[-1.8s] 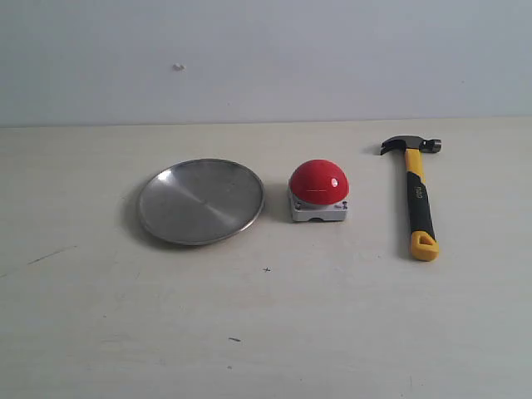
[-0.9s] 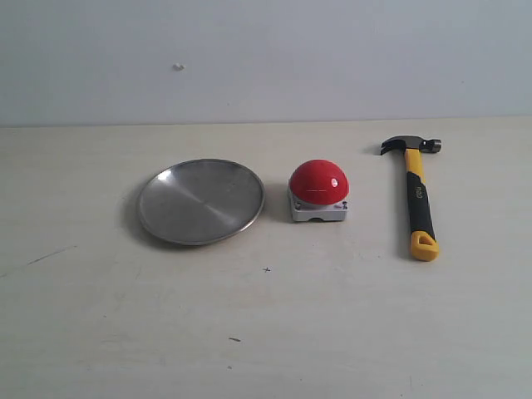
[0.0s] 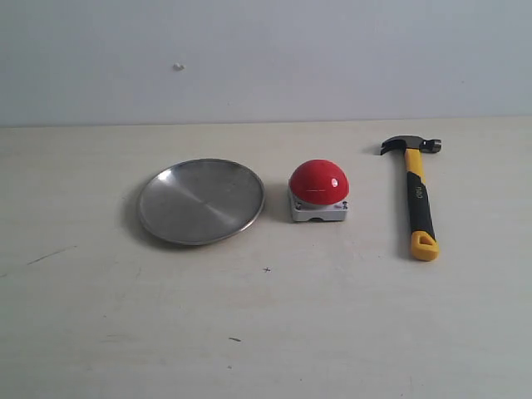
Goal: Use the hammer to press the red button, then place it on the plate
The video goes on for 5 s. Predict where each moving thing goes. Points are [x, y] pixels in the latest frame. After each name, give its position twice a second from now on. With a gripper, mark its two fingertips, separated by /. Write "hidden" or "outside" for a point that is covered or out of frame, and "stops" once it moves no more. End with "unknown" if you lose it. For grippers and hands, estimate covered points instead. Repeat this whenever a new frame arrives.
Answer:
black and yellow claw hammer: [418, 195] [418, 195] [418, 195] [418, 195] [418, 195] [418, 195] [419, 195] [428, 190] [442, 172] [445, 135] [436, 151]
robot's right gripper: outside [505, 51]/[505, 51] [438, 127]/[439, 127] [405, 151]/[433, 154] [402, 169]/[430, 173] [402, 169]/[429, 173] [402, 171]/[429, 175] [405, 175]/[424, 178] [421, 157]/[441, 157] [412, 140]/[433, 141] [407, 153]/[426, 154]

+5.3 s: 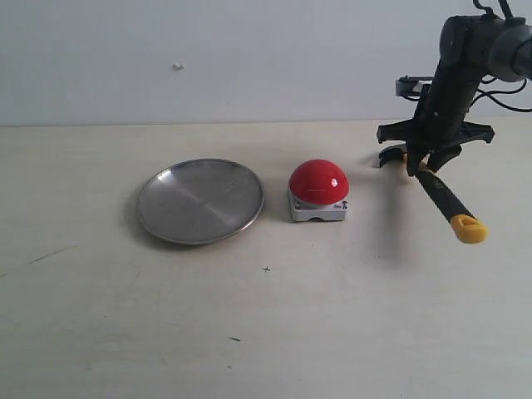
black and yellow claw hammer: [436, 190] [433, 209] [433, 209] [429, 203] [429, 203] [430, 193] [429, 133] [425, 99] [406, 96] [408, 98] [409, 99]
robot's left gripper: outside outside outside outside outside outside outside outside [301, 132]/[323, 122] [372, 106]/[403, 81] [401, 105]/[438, 74]
robot's right gripper: [408, 173]/[428, 174] [407, 186]/[426, 186] [407, 187]/[427, 187] [404, 180]/[423, 181] [395, 172]/[422, 172] [402, 166]/[421, 166] [392, 78]/[412, 81] [388, 44]/[410, 47] [359, 47]/[381, 48] [367, 48]/[389, 49] [366, 49]/[388, 50]

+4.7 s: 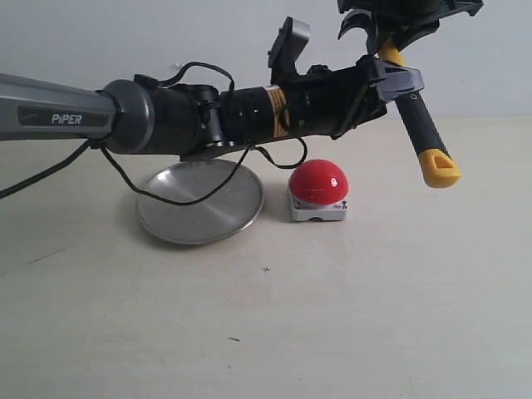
black and yellow claw hammer: [409, 98] [409, 100] [409, 100] [408, 102] [406, 112] [365, 106] [303, 130] [264, 145] [245, 165] [252, 179] [259, 158]
robot's left gripper: [389, 104]/[425, 78] [398, 111]/[435, 81] [410, 113]/[443, 80] [435, 112]/[455, 92] [428, 125]/[445, 111] [365, 131]/[381, 129] [300, 134]/[316, 134] [261, 163]/[277, 168] [235, 194]/[251, 201] [246, 200]/[262, 208] [237, 197]/[253, 205]
robot's right gripper: [366, 48]/[389, 48] [365, 50]/[388, 50] [365, 49]/[388, 50] [367, 53]/[389, 54] [355, 47]/[403, 49] outside outside outside outside outside outside

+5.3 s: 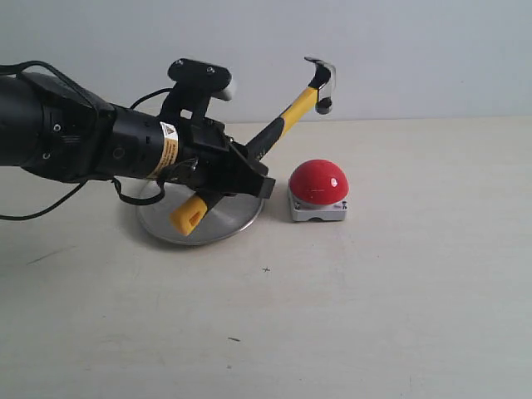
black and yellow claw hammer: [261, 144] [269, 157] [264, 150] [238, 95] [212, 125] [187, 155] [175, 172] [176, 178] [177, 183] [178, 186] [183, 191]
red dome button on grey base: [318, 190] [313, 190] [303, 190] stops
robot's left gripper: [253, 166]/[270, 173] [267, 203]/[282, 210] [267, 151]/[284, 157] [200, 129]/[218, 134] [171, 156]/[179, 150] [186, 196]/[192, 184] [187, 193]/[192, 180] [190, 199]/[195, 185] [193, 202]/[197, 187] [192, 211]/[200, 188] [193, 214]/[204, 182]

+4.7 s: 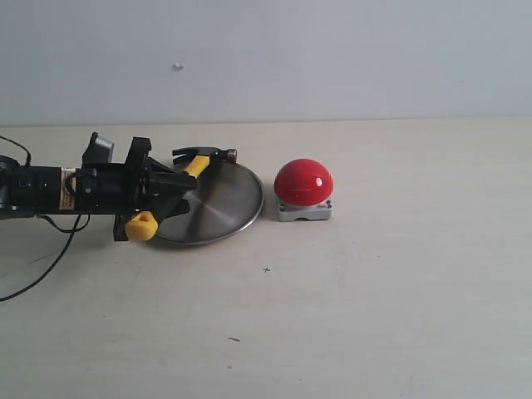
black and yellow claw hammer: [180, 188] [186, 195] [165, 198] [166, 209] [168, 219] stops
robot's left gripper: [192, 207]/[200, 183] [197, 215]/[207, 180] [172, 214]/[181, 180] [149, 202]/[159, 168] [141, 133]/[144, 103] [48, 113]/[48, 113] outside outside outside outside outside

